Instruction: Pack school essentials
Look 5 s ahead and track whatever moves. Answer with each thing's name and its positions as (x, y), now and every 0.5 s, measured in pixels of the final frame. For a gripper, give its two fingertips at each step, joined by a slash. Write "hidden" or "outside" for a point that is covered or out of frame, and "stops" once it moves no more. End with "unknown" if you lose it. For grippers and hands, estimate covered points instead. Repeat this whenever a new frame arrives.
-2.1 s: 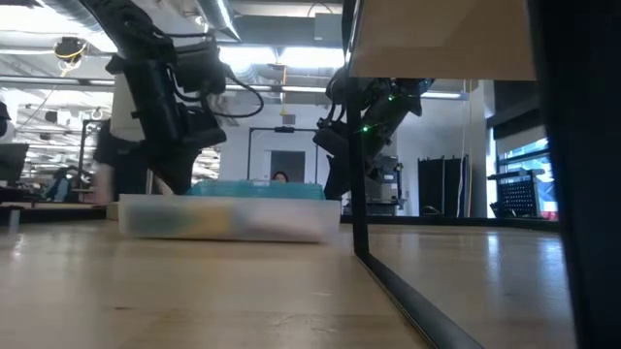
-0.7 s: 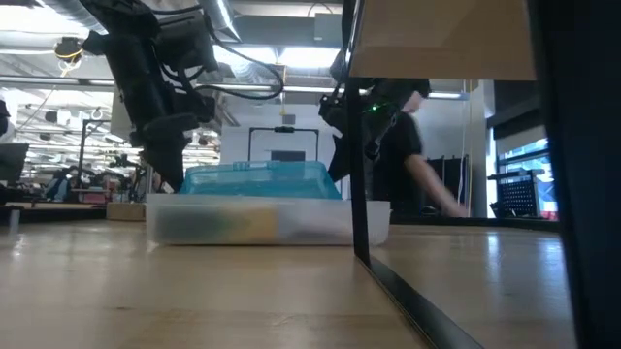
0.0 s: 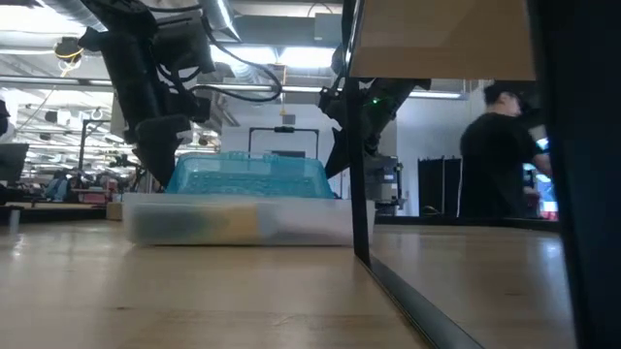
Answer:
translucent pencil box with teal lid: (249, 205) (252, 214) (254, 219) (254, 219) (254, 219) (254, 219) (252, 217) (246, 211) (245, 201) (248, 195) (249, 190)
robot's left gripper: (173, 191)/(173, 191) (181, 155)/(181, 155) (206, 171)/(206, 171) (207, 174)/(207, 174) (207, 174)/(209, 173) (204, 197)/(205, 197) (200, 211)/(200, 211) (201, 198)/(201, 198) (215, 158)/(215, 158) (218, 150)/(218, 150) (223, 132)/(223, 132)
robot's right gripper: (325, 176)/(325, 176) (325, 176)/(325, 176) (299, 154)/(300, 154) (302, 157)/(303, 158) (301, 155)/(304, 159) (301, 155)/(304, 159) (301, 155)/(304, 159) (302, 155)/(304, 159) (299, 123)/(302, 130) (303, 116)/(307, 127) (309, 121)/(314, 132)

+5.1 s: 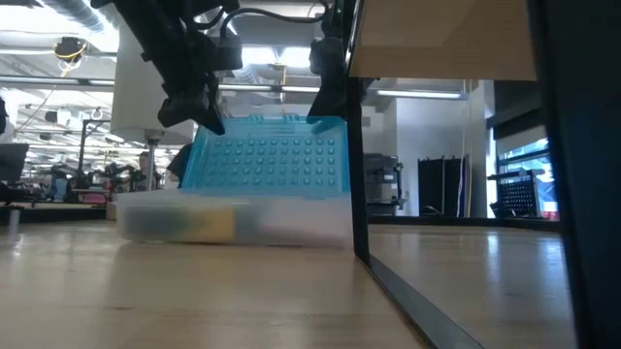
translucent pencil box with teal lid: (248, 189) (248, 190) (251, 190) (253, 189) (256, 189) (258, 189) (266, 190) (270, 187) (275, 179) (278, 183) (279, 191)
robot's left gripper: (223, 132)/(223, 132) (222, 136)/(222, 136) (222, 137)/(222, 137) (222, 137)/(222, 137) (222, 137)/(222, 137) (223, 137)/(223, 137) (224, 137)/(224, 137) (224, 135)/(224, 135) (233, 117)/(233, 117) (229, 116)/(229, 116) (228, 118)/(227, 121)
robot's right gripper: (309, 121)/(314, 132) (320, 112)/(325, 124) (357, 126)/(372, 142) (348, 153)/(368, 168) (345, 180)/(367, 192) (342, 203)/(365, 211) (350, 206)/(359, 209) (354, 207)/(359, 209) (356, 208)/(361, 210) (357, 209)/(362, 211) (349, 204)/(354, 206)

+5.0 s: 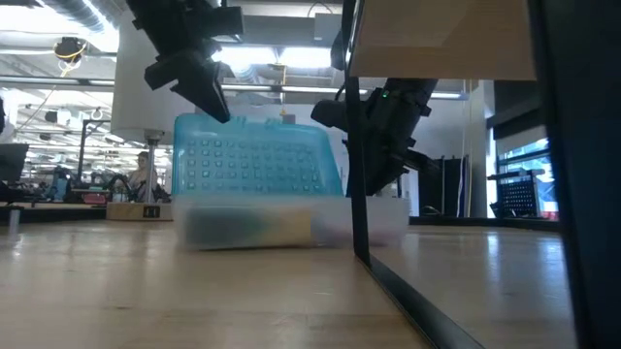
translucent pencil box with teal lid: (279, 191) (281, 206) (282, 222) (282, 222) (282, 222) (290, 223) (293, 223) (292, 220) (287, 215) stops
robot's left gripper: (228, 118)/(227, 121) (228, 102)/(226, 104) (185, 113)/(183, 112) (183, 94)/(182, 93) (159, 116)/(161, 114) (156, 153)/(161, 151) (146, 181)/(154, 179) (92, 191)/(101, 190) (148, 188)/(156, 187) (157, 209)/(165, 209) (170, 213)/(177, 214)
robot's right gripper: (349, 204)/(354, 206) (351, 204)/(355, 206) (348, 202)/(352, 204) (349, 200)/(365, 210) (353, 206)/(370, 213) (357, 217)/(371, 222) (359, 217)/(360, 218) (354, 214)/(355, 214) (346, 208)/(347, 208) stops

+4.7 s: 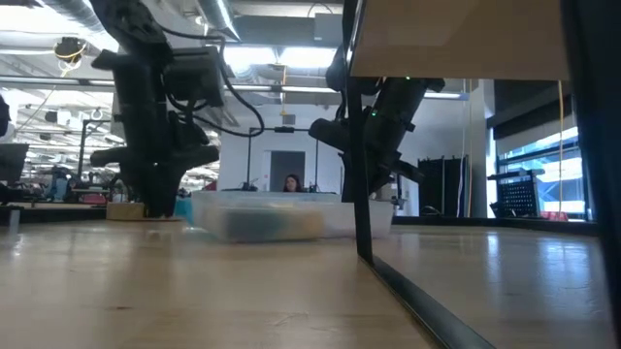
translucent pencil box with teal lid: (287, 215) (290, 215) (291, 213) (292, 209) (292, 201) (294, 191) (297, 184) (303, 183) (306, 181) (310, 179) (314, 180)
robot's left gripper: (162, 214)/(169, 215) (175, 208)/(182, 209) (182, 200)/(187, 202) (192, 186)/(195, 189) (197, 178)/(198, 182) (203, 171)/(202, 176) (210, 166)/(206, 172) (224, 161)/(218, 166) (220, 166)/(212, 171) (236, 154)/(227, 161) (240, 154)/(232, 160)
robot's right gripper: (344, 207)/(345, 207) (346, 208)/(348, 208) (346, 207)/(348, 208) (348, 208)/(350, 209) (351, 210)/(353, 210) (355, 212)/(357, 212) (356, 212)/(358, 212) (358, 212)/(360, 212) (357, 213)/(359, 213) (356, 210)/(357, 210) (361, 195)/(363, 195)

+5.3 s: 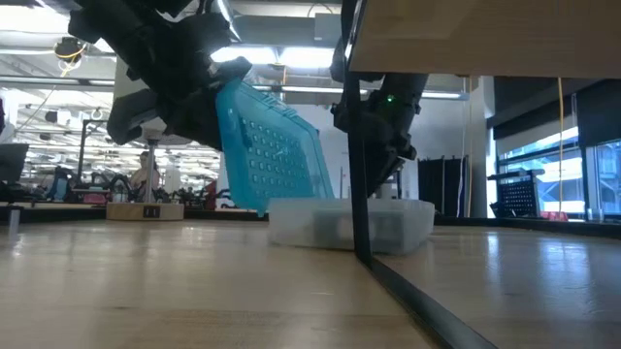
translucent pencil box with teal lid: (317, 185) (320, 182) (327, 178) (348, 189) (339, 196) (330, 204) (323, 209) stops
robot's left gripper: (247, 148)/(239, 154) (257, 139)/(249, 145) (281, 117)/(275, 122) (298, 145)/(292, 150) (295, 136)/(293, 139) (288, 106)/(287, 107) (281, 100)/(280, 101) (255, 91)/(255, 92) (225, 56)/(225, 56) (171, 20)/(171, 20) (141, 25)/(141, 25)
robot's right gripper: (362, 196)/(365, 196) (369, 184)/(373, 185) (375, 116)/(378, 120) (347, 95)/(349, 100) (382, 146)/(381, 150) (386, 204)/(385, 206) (351, 193)/(353, 194) (344, 186)/(347, 188) (350, 110)/(351, 110) (394, 35)/(394, 35) (450, 2)/(450, 2)

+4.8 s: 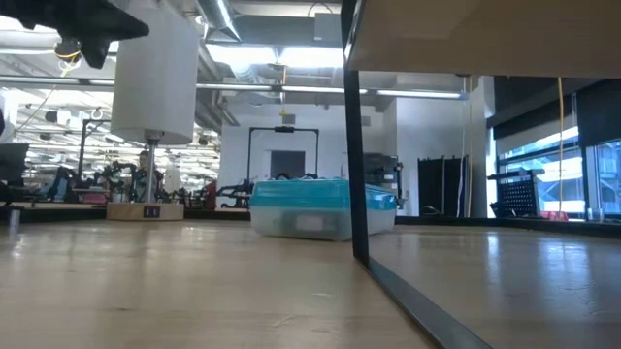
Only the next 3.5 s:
robot's left gripper: (151, 31)/(151, 31) (141, 22)/(141, 22) (141, 23)/(141, 23) (159, 55)/(159, 55) (165, 94)/(165, 94) stops
robot's right gripper: (426, 8)/(426, 8) (483, 0)/(483, 0) (502, 13)/(502, 13) (481, 57)/(481, 57) (476, 93)/(476, 93) stops

